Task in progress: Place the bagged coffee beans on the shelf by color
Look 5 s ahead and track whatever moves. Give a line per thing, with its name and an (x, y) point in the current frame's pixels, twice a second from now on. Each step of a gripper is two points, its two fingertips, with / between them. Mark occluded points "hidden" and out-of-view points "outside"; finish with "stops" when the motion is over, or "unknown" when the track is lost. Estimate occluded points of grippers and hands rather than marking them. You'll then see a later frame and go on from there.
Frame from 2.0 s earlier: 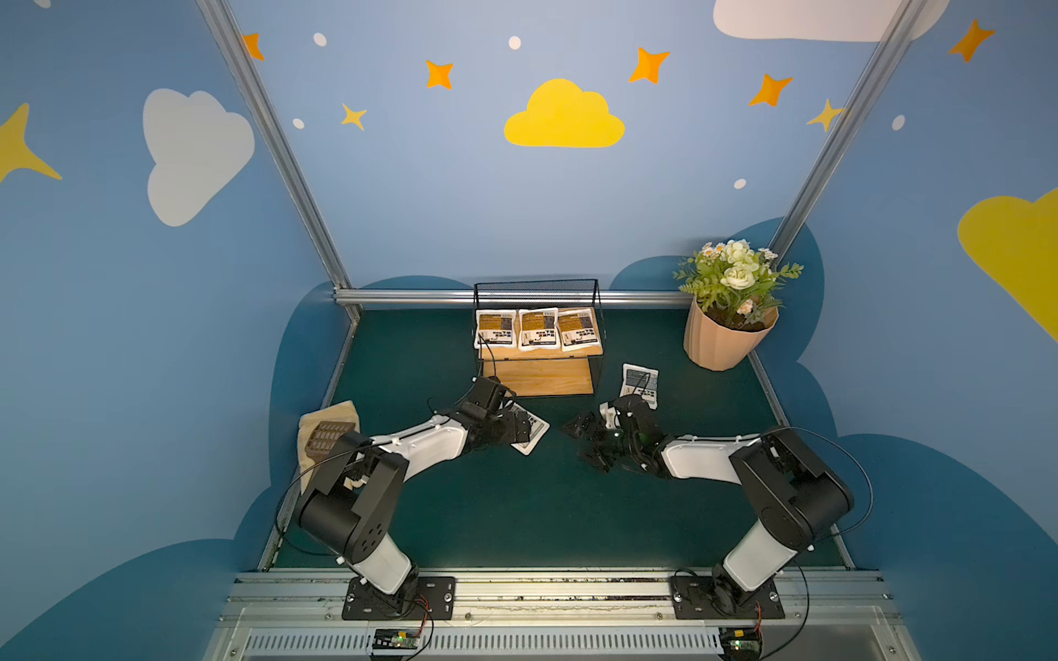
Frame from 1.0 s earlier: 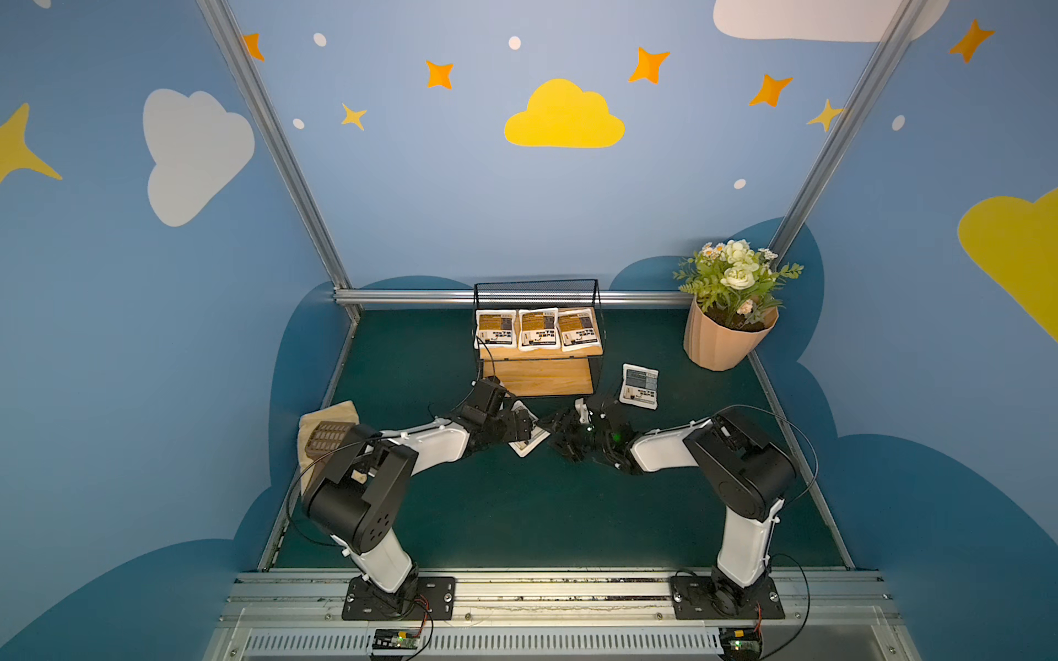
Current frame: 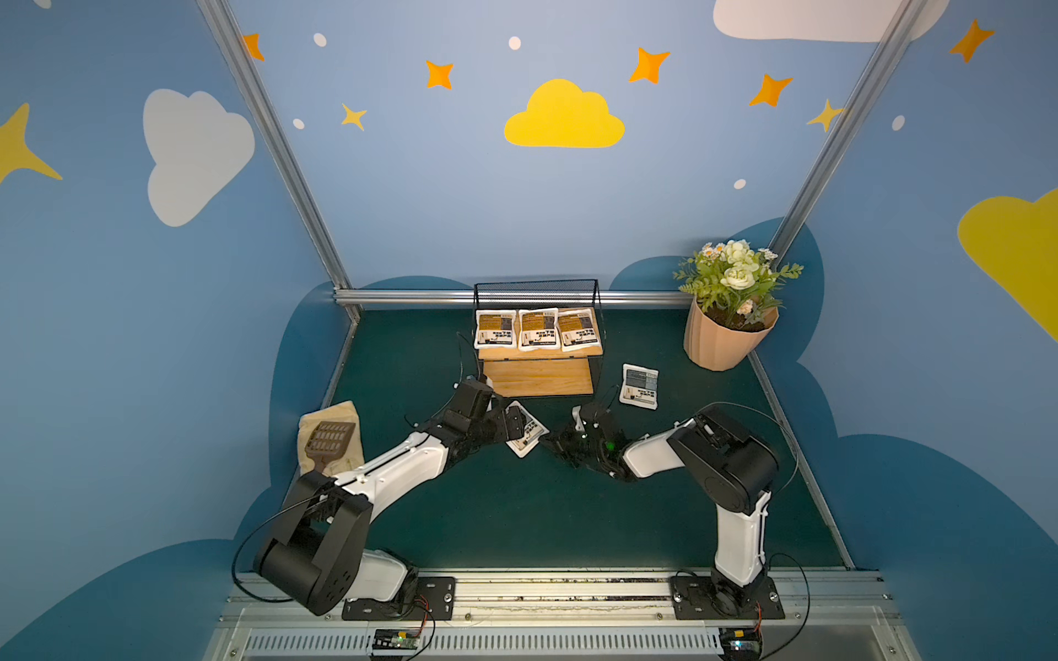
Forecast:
grey-blue coffee bag: (521, 428) (527, 456) (529, 457) (529, 456) (531, 458) (535, 452) (535, 429) (526, 400) (522, 383) (519, 380) (508, 378)
left gripper: (522, 436)/(522, 416) (531, 438)/(527, 415) (532, 453)/(531, 431) (532, 453)/(533, 435) (524, 452)/(523, 431) (489, 452)/(481, 429) (462, 455)/(454, 436) (458, 446)/(451, 430) (461, 441)/(453, 426) (463, 435)/(451, 420) (465, 426)/(453, 413)
right gripper: (550, 448)/(544, 438) (555, 466)/(550, 459) (553, 464)/(546, 455) (552, 464)/(543, 455) (550, 469)/(546, 464) (554, 463)/(551, 456) (551, 437)/(547, 429) (541, 408)/(536, 400) (532, 393)/(527, 385) (531, 397)/(527, 388) (517, 395)/(514, 387)

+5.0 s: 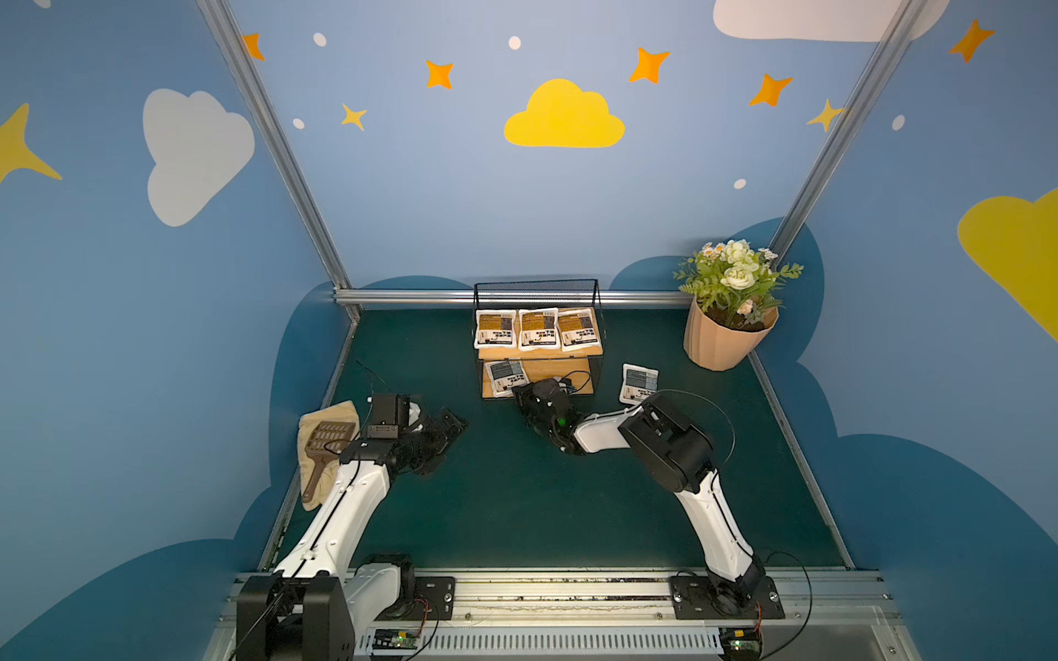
left gripper: (465, 426)/(453, 413) (465, 424)/(453, 410) (464, 423)/(453, 410) (463, 422)/(452, 408) (463, 425)/(450, 412) (484, 442)/(472, 424) (515, 452)/(505, 431) (534, 452)/(526, 431) (545, 449)/(538, 429) (556, 446)/(549, 426) (559, 444)/(553, 424)
right gripper: (517, 395)/(514, 387) (512, 392)/(509, 384) (508, 394)/(505, 385) (513, 407)/(507, 392) (545, 442)/(541, 426) (593, 446)/(589, 429) (630, 452)/(625, 421) (642, 447)/(638, 412) (641, 432)/(637, 402) (640, 417)/(637, 392) (640, 414)/(636, 395)

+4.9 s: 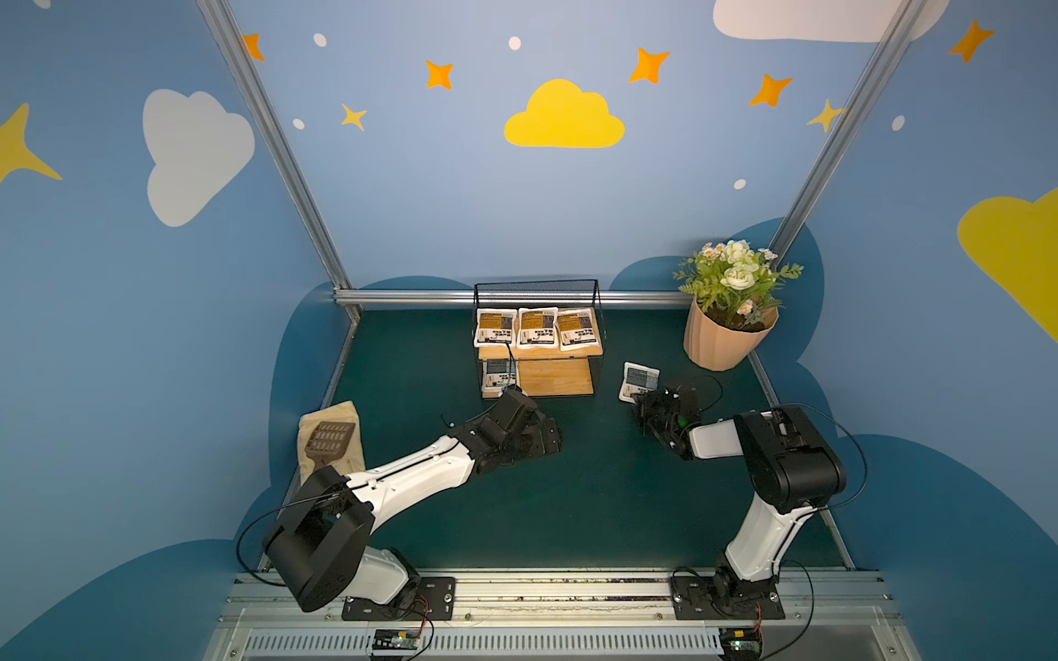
grey-blue coffee bag: (638, 383) (639, 383) (640, 383) (640, 383) (640, 383) (638, 382) (637, 396) (621, 446) (616, 447) (611, 444) (591, 442)
left gripper: (560, 445)/(554, 425) (550, 439)/(544, 416) (541, 433)/(536, 408) (550, 433)/(546, 410) (552, 435)/(547, 411) (554, 433)/(549, 408) (545, 433)/(540, 408) (535, 439)/(527, 411) (528, 445)/(520, 418) (522, 450)/(514, 424) (522, 453)/(513, 428)
right gripper: (638, 413)/(635, 395) (652, 419)/(648, 398) (665, 424)/(660, 400) (669, 413)/(666, 383) (660, 398)/(651, 375) (653, 395)/(645, 378) (650, 409)/(645, 394) (637, 461)/(634, 446) (630, 453)/(624, 437) (623, 441)/(614, 424) (606, 428)/(591, 415)

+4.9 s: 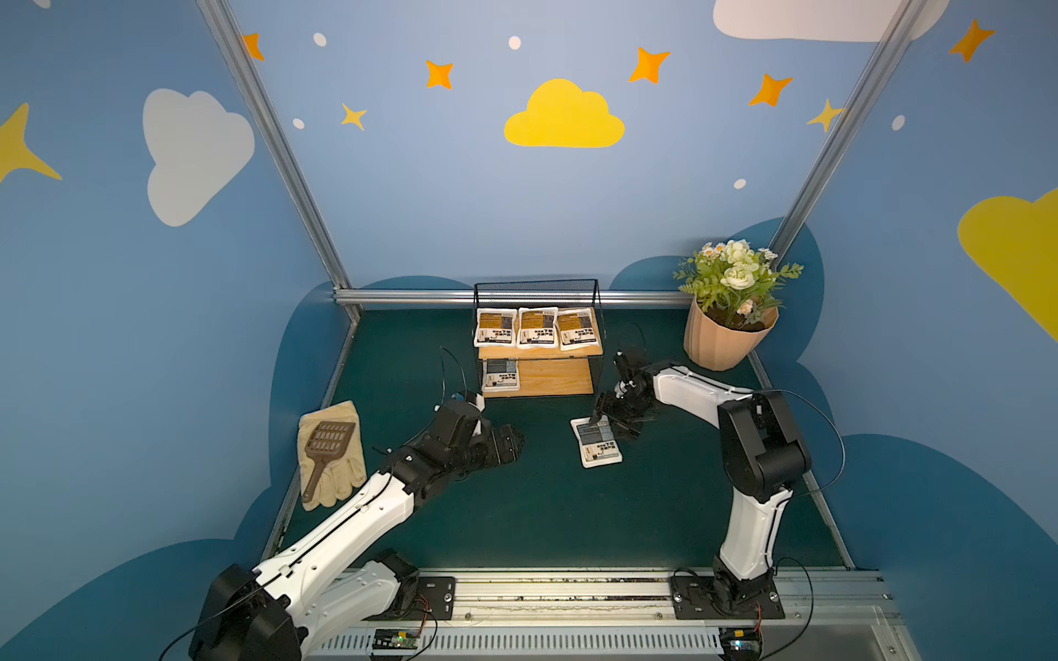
grey-blue coffee bag: (595, 441) (570, 446) (571, 446) (572, 446) (569, 445) (569, 445) (569, 445) (571, 446) (575, 441) (574, 427) (563, 408)
left gripper: (521, 453)/(512, 428) (530, 451)/(522, 427) (564, 439)/(559, 418) (588, 432)/(585, 413) (584, 434)/(581, 415) (582, 436)/(579, 416) (582, 436)/(579, 416) (570, 425)/(566, 403) (530, 428)/(523, 403) (487, 441)/(479, 420) (484, 443)/(476, 423)
right gripper: (608, 428)/(593, 415) (592, 433)/(579, 417) (608, 467)/(593, 445) (616, 488)/(600, 463) (603, 476)/(588, 455) (592, 466)/(579, 447) (588, 462)/(577, 449) (587, 460)/(579, 449) (589, 454)/(582, 445) (589, 441)/(582, 431) (576, 421)/(570, 411)

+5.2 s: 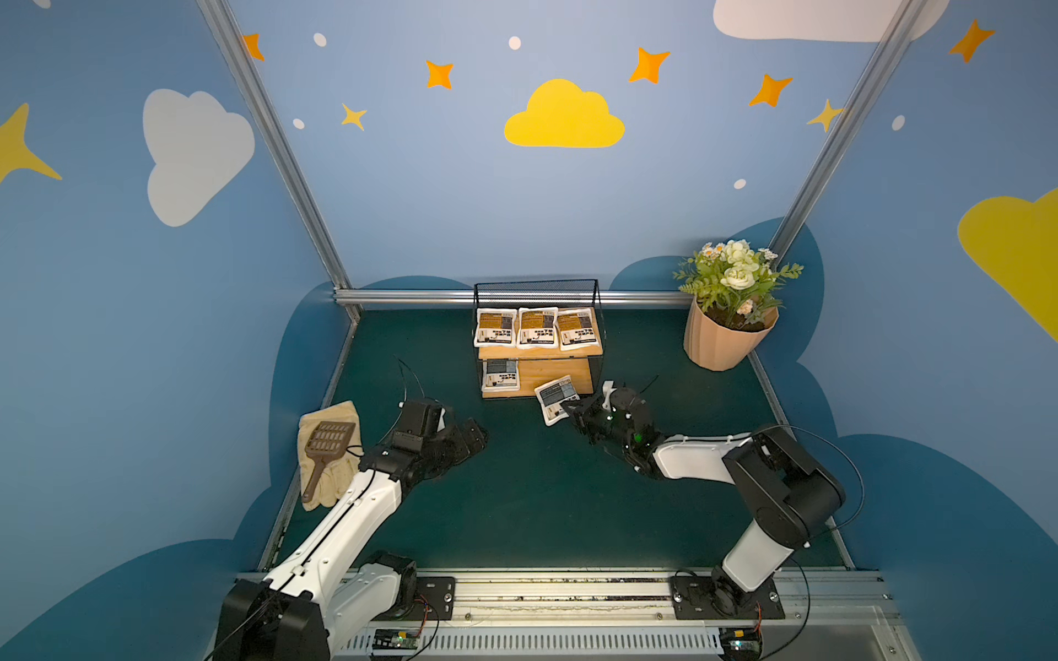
grey-blue coffee bag: (557, 400) (549, 391) (543, 382) (550, 385) (554, 382) (552, 376) stops
right gripper: (570, 413)/(564, 403) (560, 403)/(553, 393) (553, 394)/(546, 385) (558, 398)/(552, 388) (562, 395)/(555, 385) (559, 389)/(554, 381) (552, 386)/(547, 377) (552, 382)/(546, 365) (557, 385)/(549, 367) (551, 382)/(543, 365) (557, 390)/(552, 373)

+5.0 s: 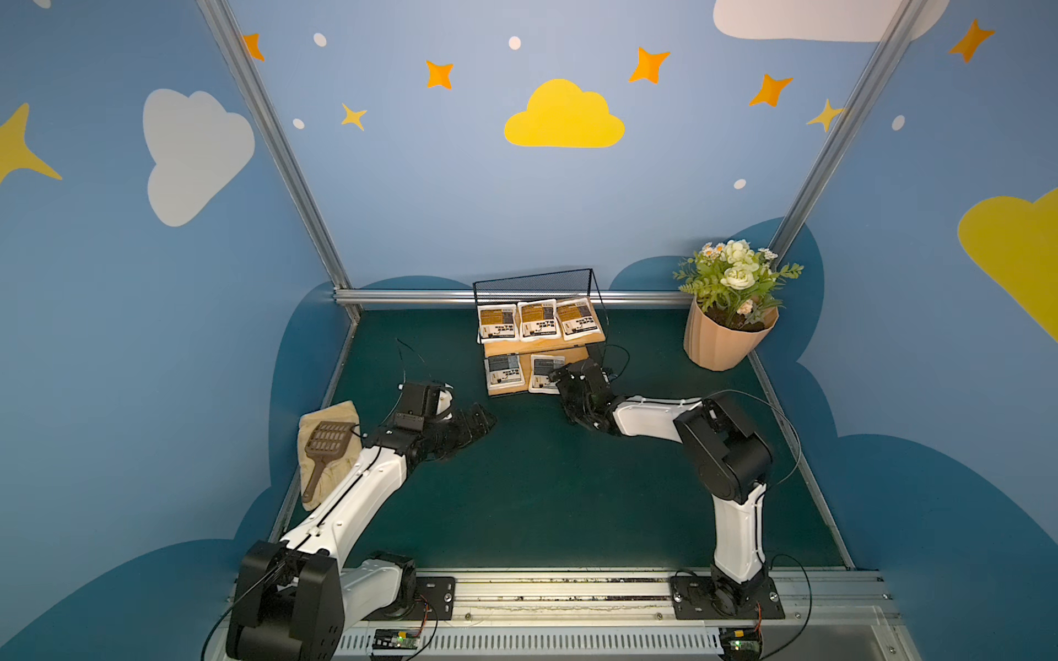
right gripper: (557, 388)/(550, 372) (559, 408)/(567, 388) (552, 408)/(559, 393) (551, 392)/(557, 380) (549, 390)/(556, 379) (559, 400)/(565, 390) (569, 392)/(567, 378) (559, 383)/(557, 370) (550, 385)/(549, 372) stops

